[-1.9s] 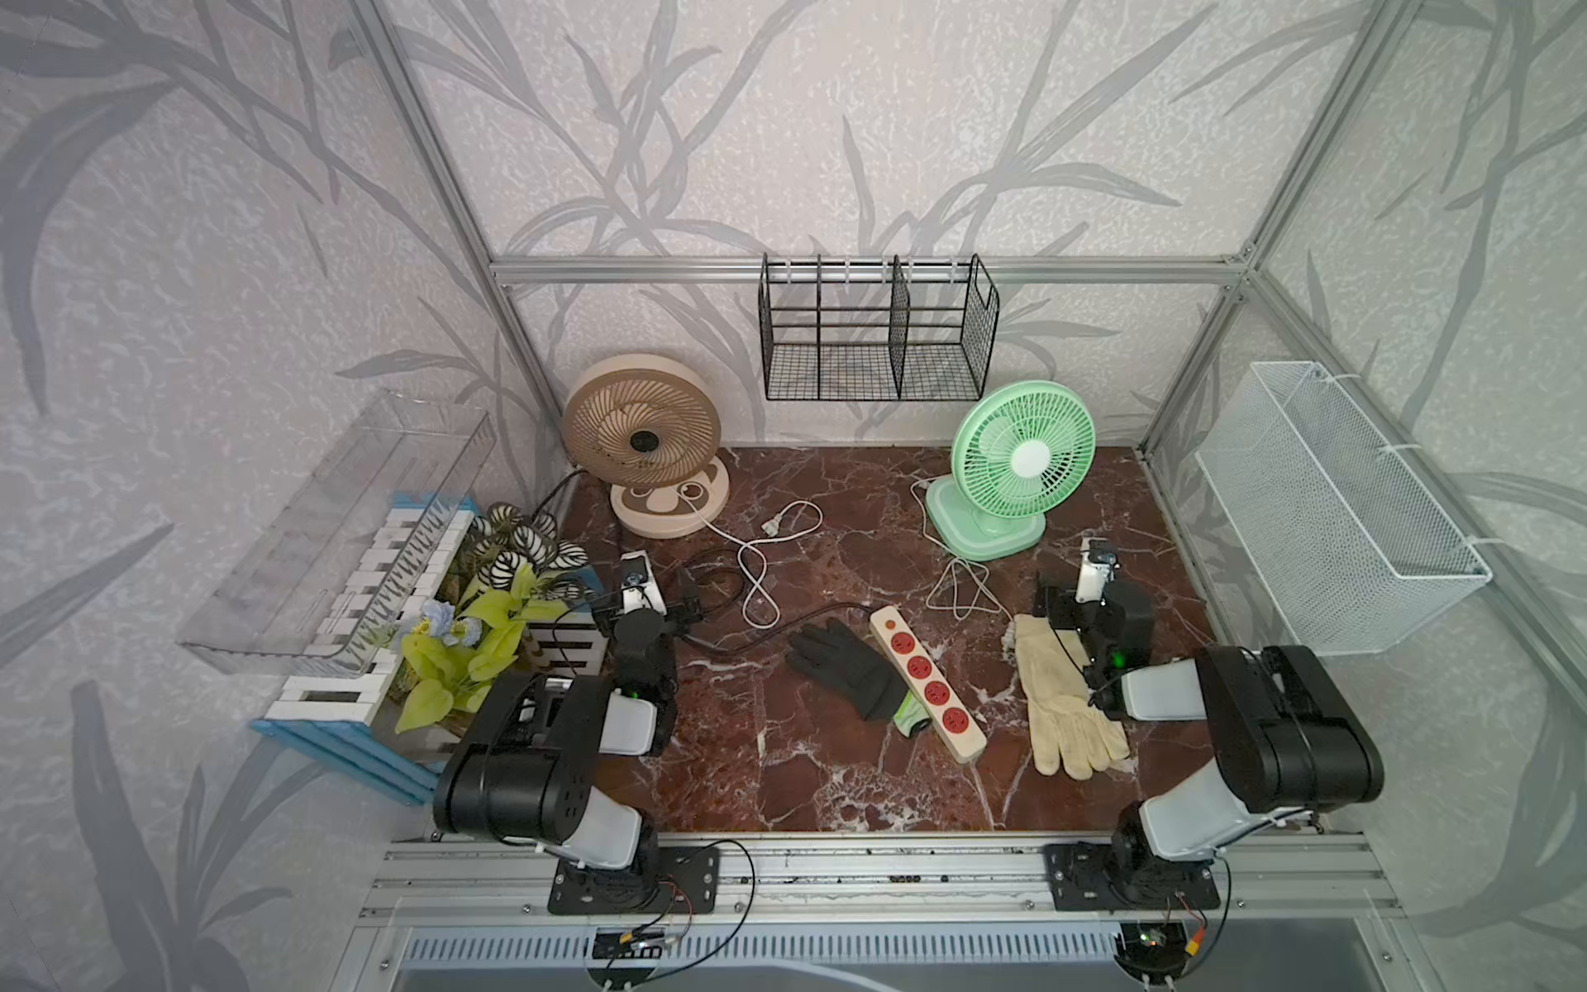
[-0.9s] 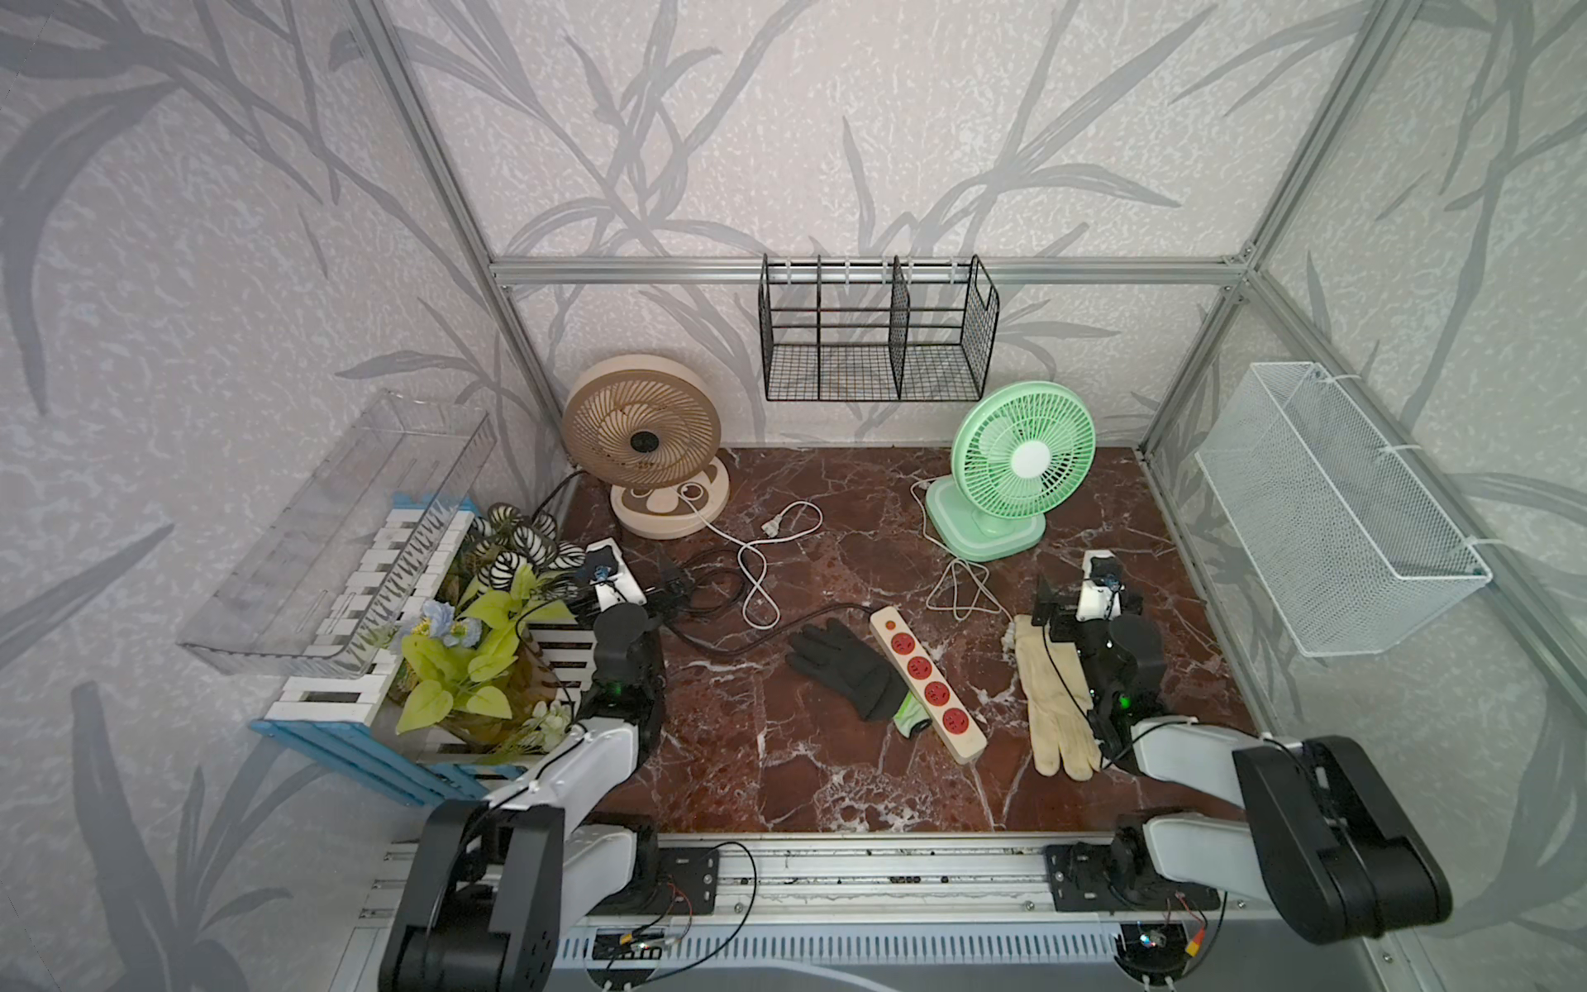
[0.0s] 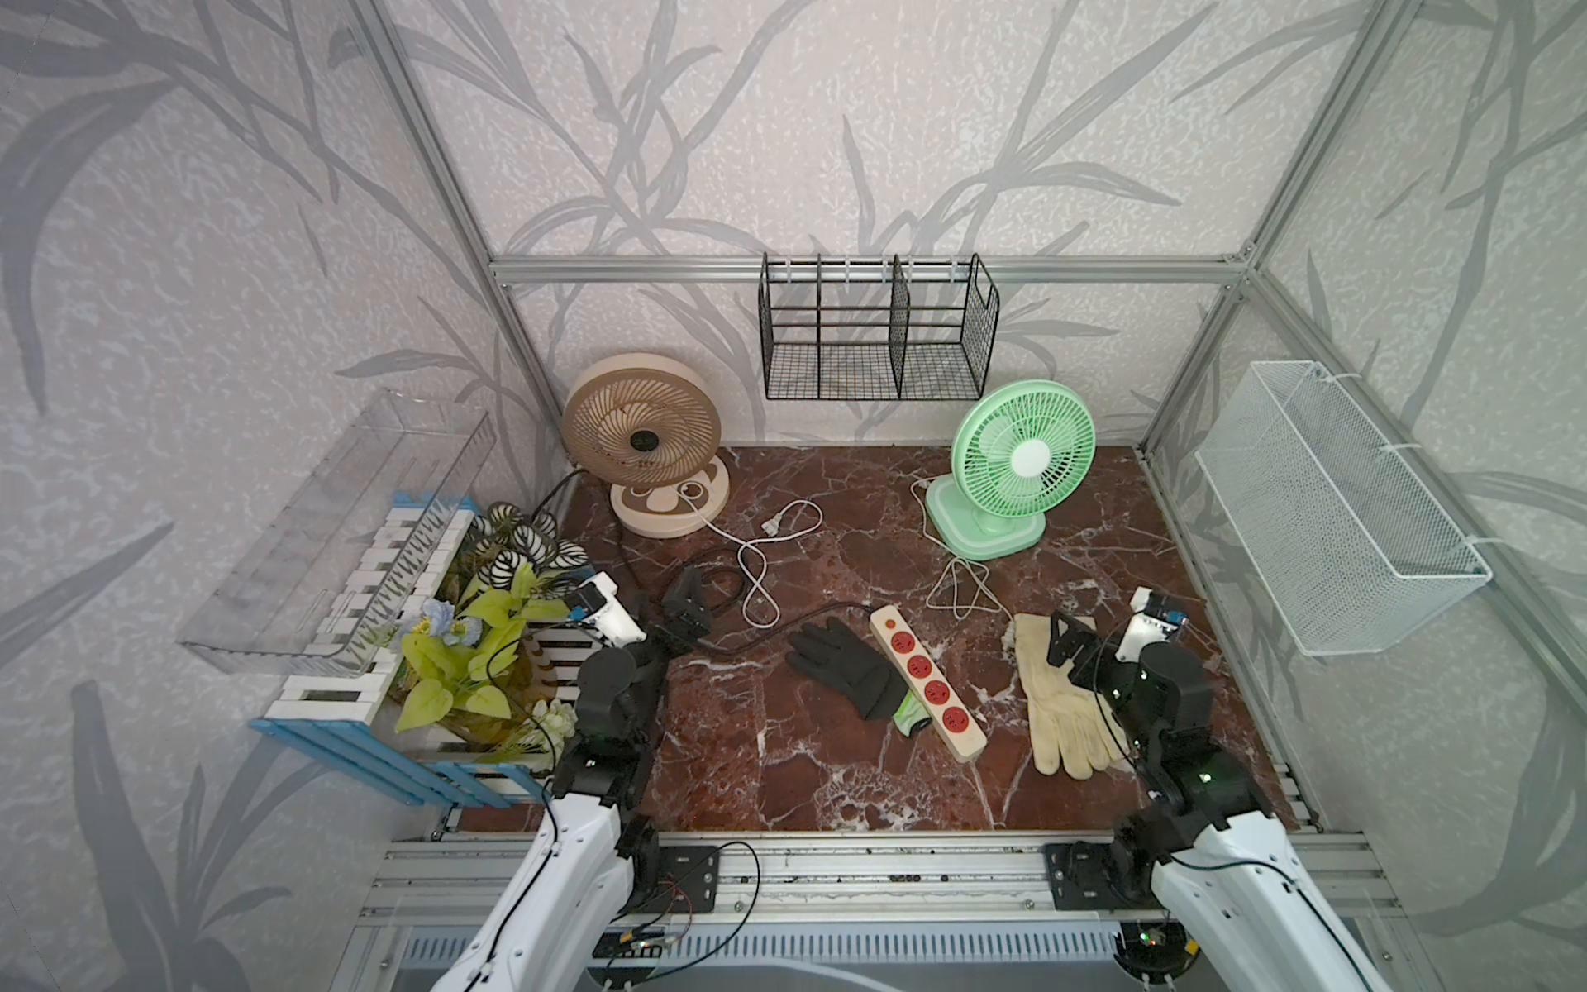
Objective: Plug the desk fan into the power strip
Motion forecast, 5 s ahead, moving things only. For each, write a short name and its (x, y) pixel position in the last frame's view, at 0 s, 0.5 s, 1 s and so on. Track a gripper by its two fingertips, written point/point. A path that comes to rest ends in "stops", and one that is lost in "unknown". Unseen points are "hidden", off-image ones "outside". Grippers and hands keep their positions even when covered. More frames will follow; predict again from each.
green fan's white plug: (1009, 637) (1009, 637) (1009, 637) (1009, 637) (1005, 635) (999, 628) (987, 613) (968, 601) (946, 598) (917, 614) (913, 622)
left gripper: (674, 595)/(697, 578) (709, 615)/(734, 615) (771, 615)/(796, 605) (817, 617)/(834, 634) (834, 616)/(845, 644) (837, 615)/(847, 646) (846, 615)/(856, 647) (874, 625)/(871, 661) (899, 636)/(886, 674) (906, 643)/(888, 683) (910, 645)/(890, 687)
right gripper: (1054, 615)/(1071, 635) (1017, 622)/(1022, 650) (1013, 618)/(1013, 646) (1006, 614)/(1006, 639) (1000, 622)/(1004, 637) (995, 621)/(1000, 632) (984, 608)/(987, 620) (969, 591)/(972, 603) (948, 587)/(950, 599) (917, 607)/(919, 619) (910, 618)/(913, 630)

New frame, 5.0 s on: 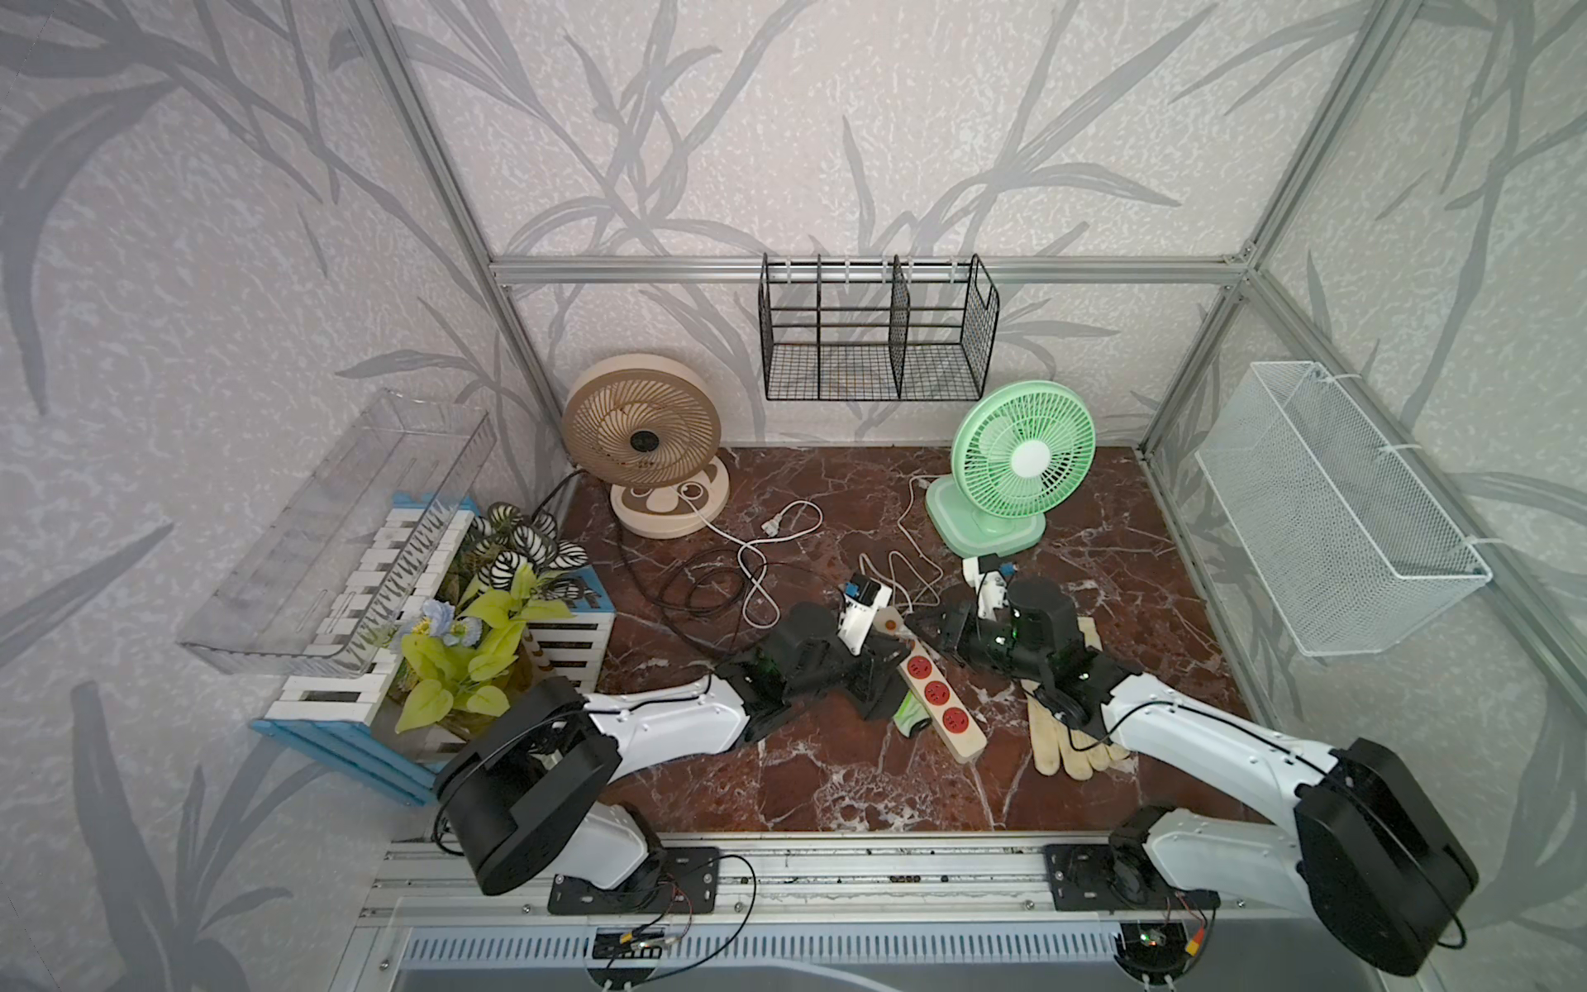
green fan's white plug: (913, 622) (915, 625) (937, 622) (932, 639) (932, 647) (934, 652) (952, 644) (1059, 598) (1029, 657) (1004, 684) (989, 697)
left gripper: (910, 645)/(890, 687) (908, 645)/(890, 687) (903, 642)/(888, 684) (909, 663)/(891, 699) (916, 678)/(896, 711) (919, 684)/(898, 716) (918, 679)/(898, 713) (905, 652)/(890, 692) (853, 613)/(853, 645) (855, 618)/(845, 650) (841, 616)/(825, 648)
right gripper: (910, 618)/(913, 630) (913, 620)/(915, 632) (940, 618)/(942, 630) (933, 632)/(935, 644) (934, 640)/(937, 652) (937, 644)/(939, 657) (955, 637)/(957, 647) (1061, 590)/(1061, 603) (1029, 655)/(1032, 665) (1002, 677)/(1006, 688) (987, 687)/(992, 699)

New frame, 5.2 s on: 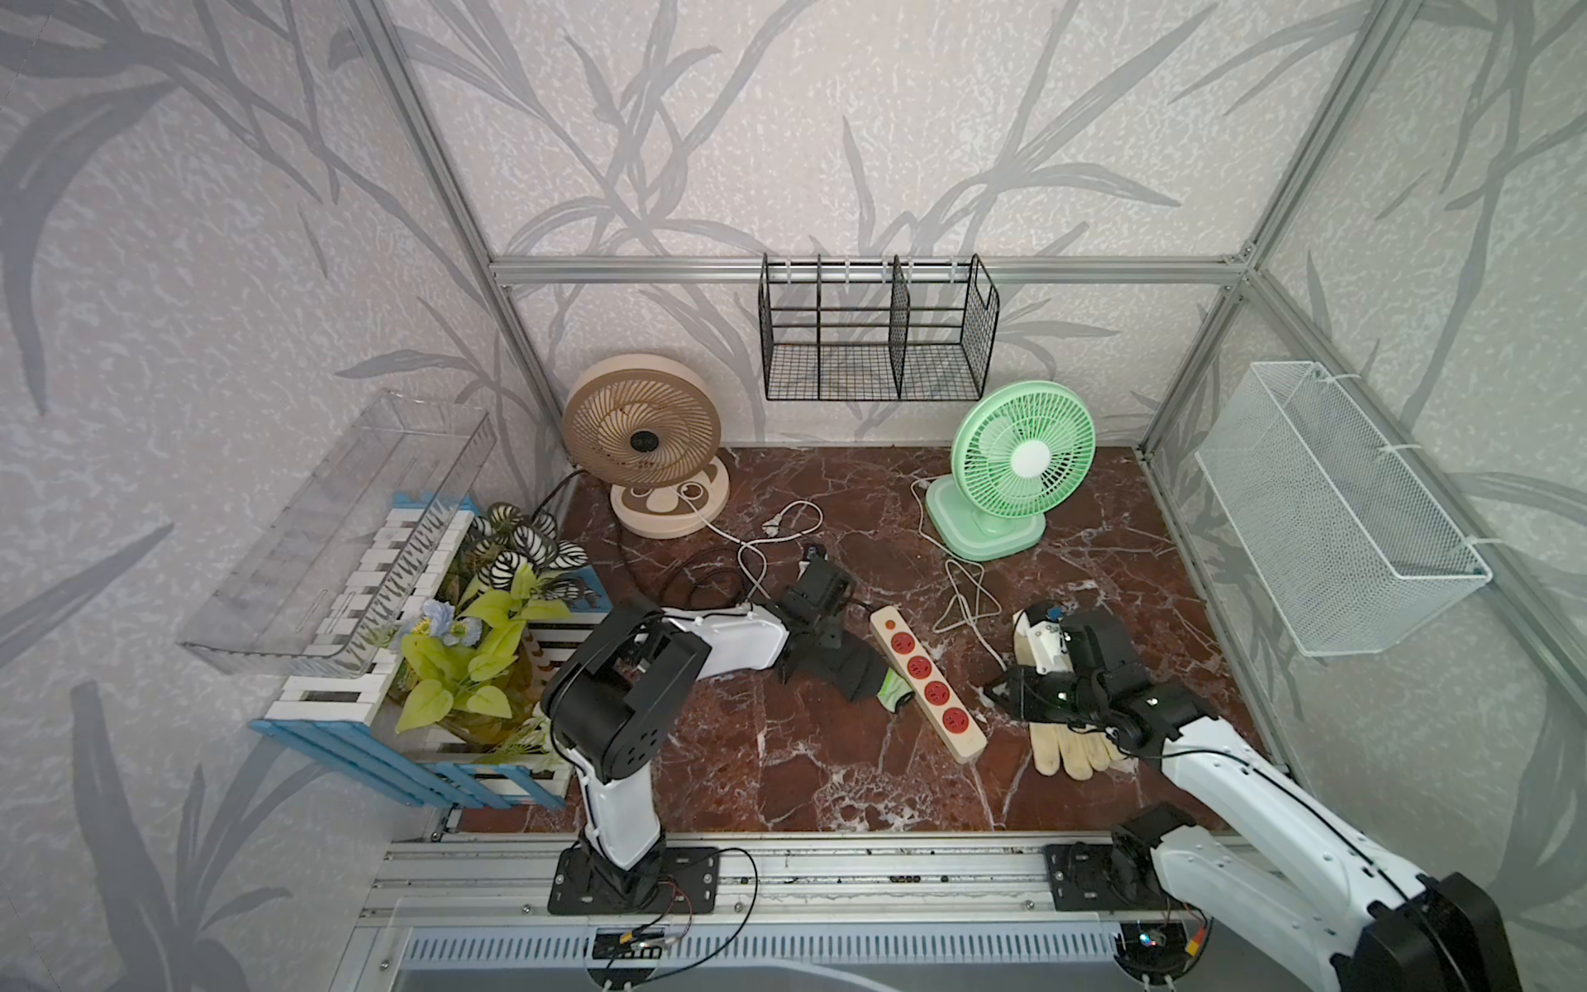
cream power strip with red sockets: (927, 682) (927, 682) (927, 682) (921, 684) (891, 693) (865, 697) stops
black glove with green cuff: (838, 660) (787, 638) (769, 640) (761, 640) stops
green fan's white plug: (987, 697) (980, 702) (982, 692) (968, 689) (911, 665) (878, 659) (895, 707) (889, 724) (883, 727) stops
left gripper: (831, 613)/(813, 645) (777, 601)/(762, 633) (800, 608)/(791, 641) (885, 630)/(885, 667) (873, 632)/(873, 669) (840, 625)/(845, 662) (811, 593)/(817, 625) (749, 598)/(776, 595) stops
right gripper: (984, 687)/(989, 699) (976, 692)/(983, 704) (979, 683)/(984, 695) (964, 682)/(971, 692) (909, 657)/(916, 667) (873, 652)/(881, 662) (892, 700)/(899, 710) (884, 717)/(892, 729) (878, 719)/(886, 731) stops

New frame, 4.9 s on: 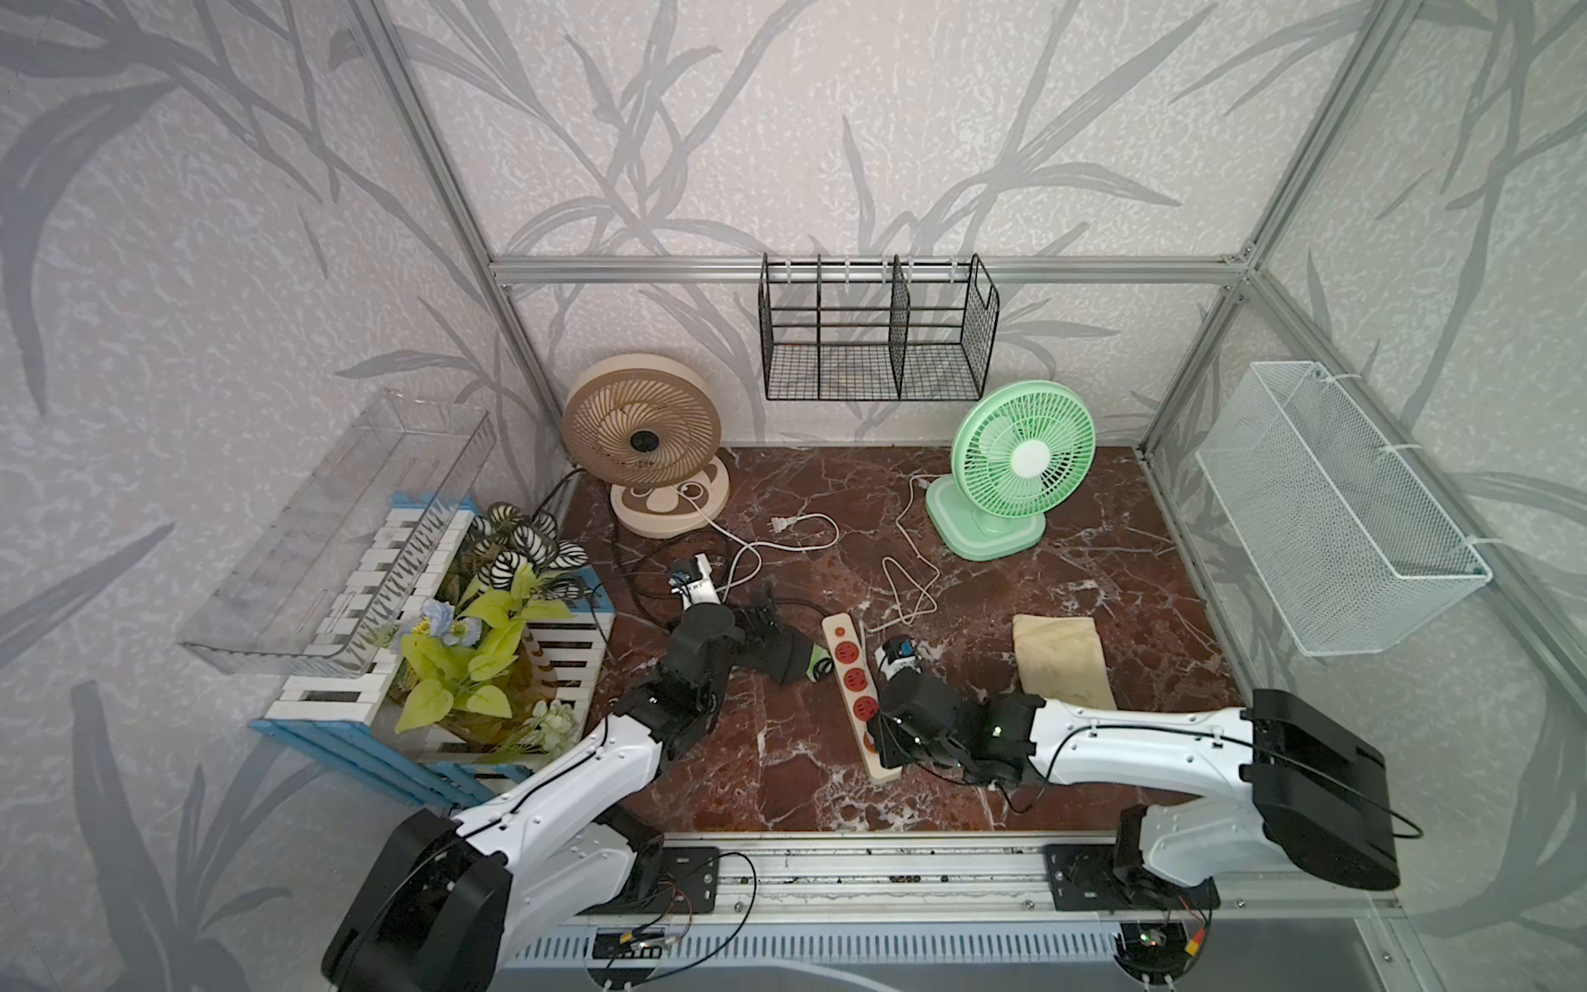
left gripper: (746, 598)/(774, 590) (746, 598)/(774, 590) (746, 598)/(774, 590) (746, 598)/(774, 590) (746, 598)/(774, 590) (746, 598)/(771, 588) (744, 598)/(769, 588) (744, 598)/(769, 588) (744, 598)/(769, 588) (748, 598)/(774, 593) (786, 573)/(805, 600)
right gripper: (870, 722)/(878, 734) (873, 722)/(880, 734) (865, 724)/(875, 737) (860, 725)/(872, 737) (859, 726)/(871, 738) (851, 711)/(866, 737) (925, 626)/(935, 662) (904, 583)/(912, 616) (896, 585)/(908, 614) (923, 609)/(938, 631) (999, 656)/(1022, 672)

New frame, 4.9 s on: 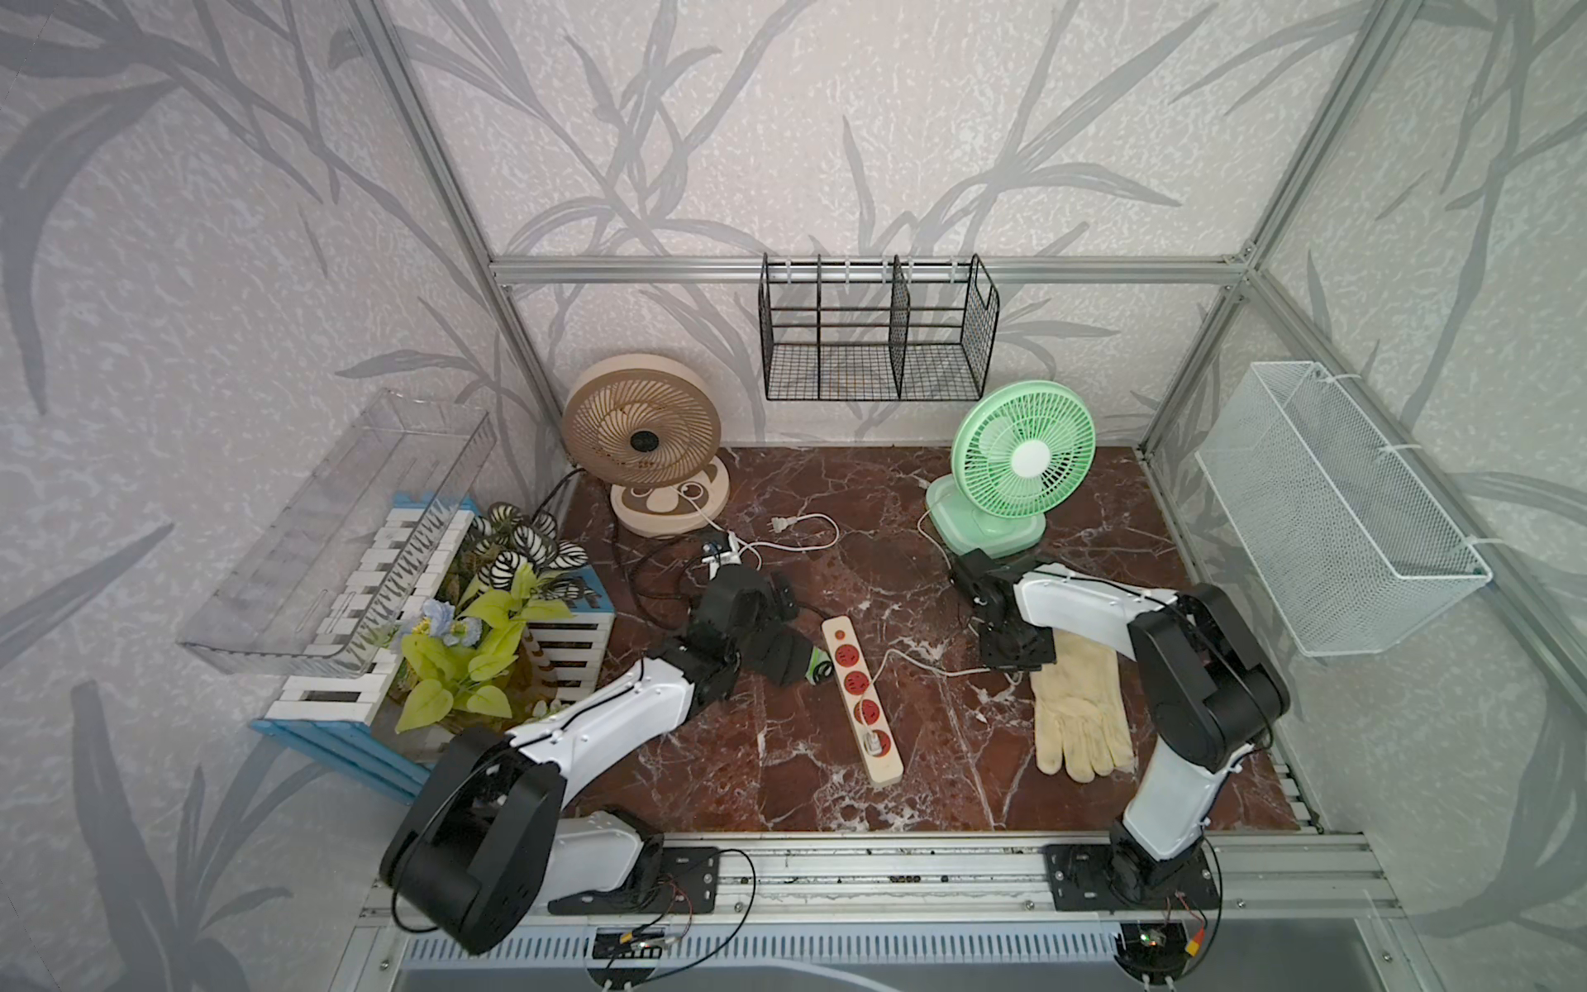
left gripper: (779, 580)/(796, 610) (813, 543)/(841, 558) (821, 551)/(846, 560) (812, 560)/(842, 569) (803, 570)/(838, 578) (797, 577)/(832, 582) (794, 546)/(823, 549) (782, 568)/(817, 570) (770, 573)/(804, 577) (760, 571)/(789, 576) (749, 568)/(774, 575)
right gripper: (989, 655)/(1012, 670) (1036, 660)/(1061, 680) (1027, 627)/(1034, 662) (1017, 625)/(1022, 660) (1007, 622)/(1009, 657) (998, 627)/(1003, 659) (975, 625)/(982, 660) (960, 631)/(973, 662) stops

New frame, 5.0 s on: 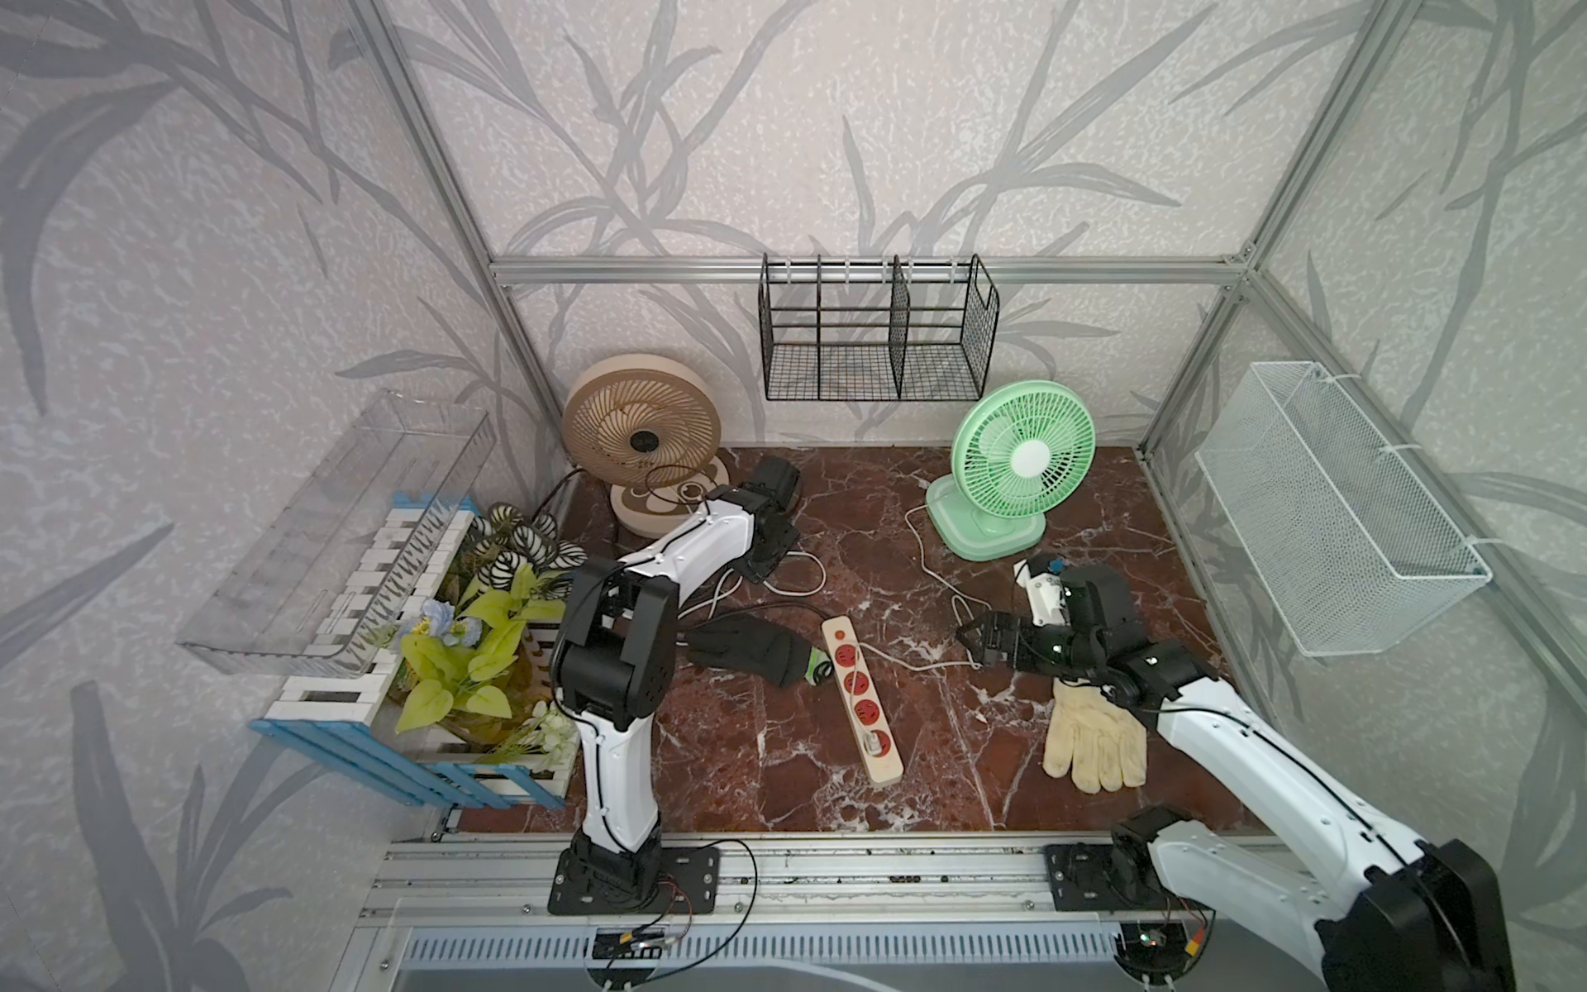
beige fan's white plug: hidden hidden hidden (806, 546) (836, 546) (848, 554) (848, 563) (850, 565) stops
left gripper: (749, 568)/(774, 575) (751, 565)/(776, 571) (753, 562)/(777, 566) (761, 543)/(784, 544) (773, 511)/(791, 508) (780, 504)/(795, 499) (784, 511)/(799, 506) stops
right gripper: (960, 630)/(975, 662) (959, 629)/(975, 661) (958, 628)/(975, 660) (945, 625)/(964, 658) (908, 618)/(931, 652) (873, 597)/(896, 632) (841, 573)/(857, 610) (843, 556)/(853, 590) (843, 559)/(851, 590) (840, 562)/(848, 590) (843, 572)/(853, 598)

